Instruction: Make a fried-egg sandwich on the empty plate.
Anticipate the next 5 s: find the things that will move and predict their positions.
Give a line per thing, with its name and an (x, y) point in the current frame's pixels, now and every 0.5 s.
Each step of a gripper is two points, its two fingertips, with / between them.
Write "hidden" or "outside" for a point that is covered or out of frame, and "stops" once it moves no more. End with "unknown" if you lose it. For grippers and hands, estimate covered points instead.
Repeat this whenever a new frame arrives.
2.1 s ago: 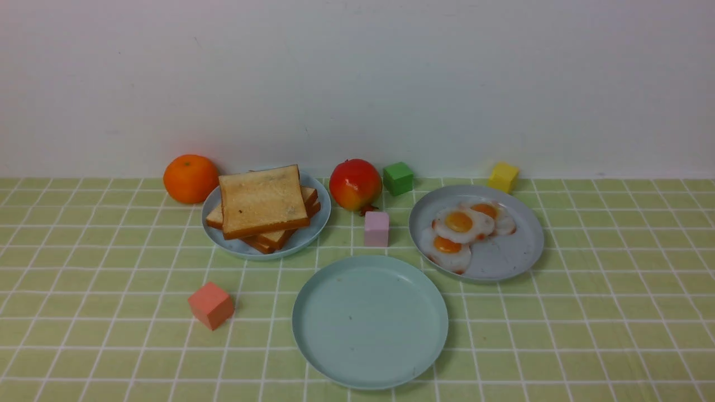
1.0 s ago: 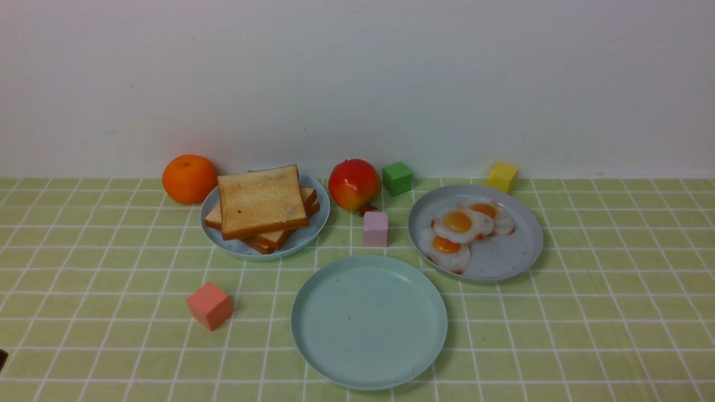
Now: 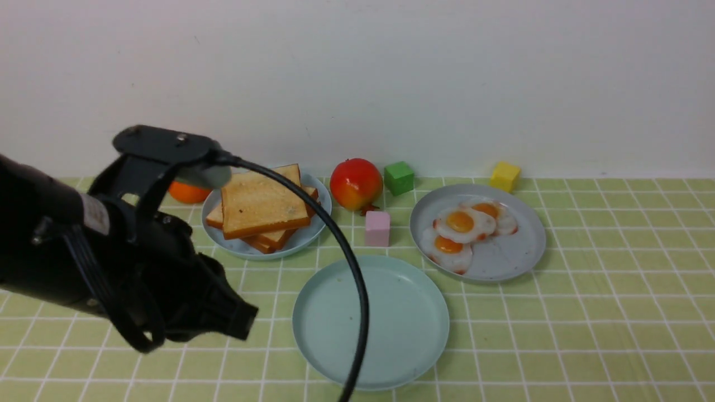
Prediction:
toast slice: (264, 202) (264, 202) (263, 202) (260, 203) (254, 203) (256, 197) (253, 204) (255, 213) (255, 213) (247, 212) (284, 242)
robot's left gripper: (232, 313)/(237, 315) (276, 234)/(276, 234) (273, 209)/(288, 222) (272, 214)/(291, 236) (278, 223)/(278, 223) (273, 189)/(273, 189) (275, 205)/(278, 209) (269, 200)/(284, 219) (266, 212)/(282, 234) (275, 223)/(276, 225) (315, 218)/(317, 220)

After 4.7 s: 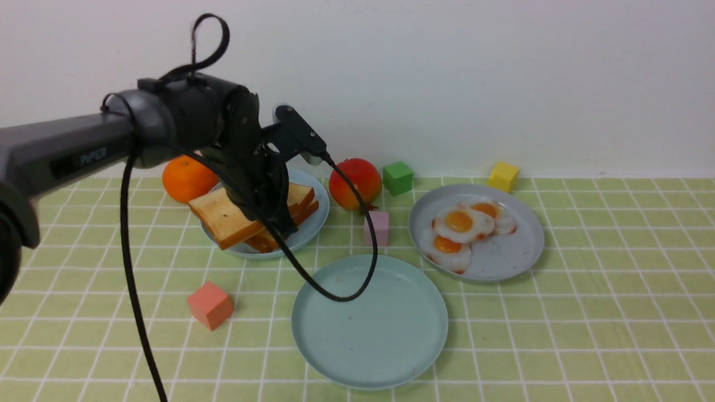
toast slice: (241, 211) (313, 262) (361, 300) (369, 310) stops
robot's left gripper: (271, 212)/(272, 214) (380, 274)/(381, 277) (400, 305)/(404, 311) (396, 284)/(423, 310) (254, 192)/(254, 192) (42, 350)/(42, 350) (55, 332)/(55, 332) (75, 335)/(75, 335) stops
robot's right gripper: outside outside outside outside (577, 280)/(585, 275) (497, 231)/(519, 234) (471, 228)/(494, 247) (470, 228)/(491, 249) (463, 222)/(482, 244) (469, 229)/(478, 239) (471, 211)/(477, 217)

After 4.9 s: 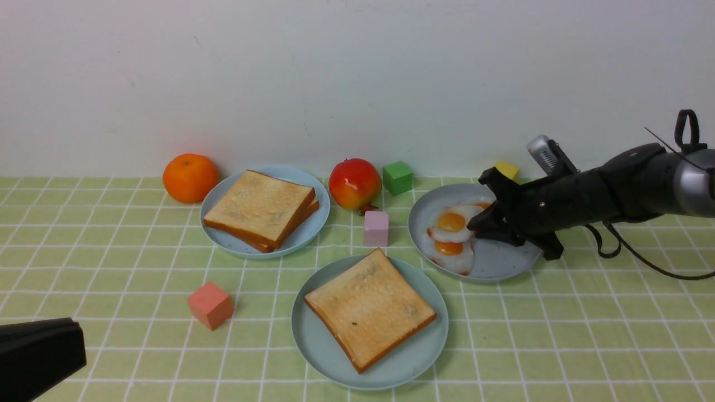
fried egg: (457, 223) (424, 251) (392, 278) (372, 296) (373, 298) (373, 298) (373, 298) (373, 298) (373, 298) (373, 298) hidden
toast slice: (260, 208) (260, 208) (260, 208) (260, 208) (260, 208) (260, 208) (260, 208) (260, 206) (251, 181) (310, 235) (364, 286)
robot's left gripper: (79, 339)/(79, 339) (67, 338)/(67, 338) (62, 344)/(62, 344) (61, 358)/(61, 359) (180, 375)/(180, 375) (254, 219)/(254, 219) (274, 200)/(300, 210) (271, 214)/(296, 226) (272, 194)/(275, 195) (329, 235)/(332, 237) (385, 298)/(387, 301)
robot's right gripper: (470, 223)/(476, 229) (449, 201)/(456, 207) (383, 294)/(391, 298) (385, 279)/(410, 292) (526, 264)/(540, 264) (680, 281)/(683, 280) (710, 320)/(713, 318) (708, 315)/(712, 313) (714, 316)/outside outside outside

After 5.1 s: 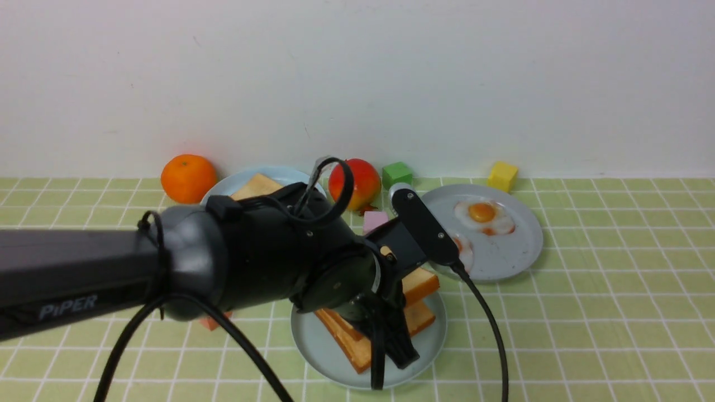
robot's left gripper: (384, 304)/(386, 307) (380, 312)/(388, 323) (387, 283)/(411, 307) (302, 217)/(302, 217) outside outside outside outside outside outside (17, 385)/(17, 385)

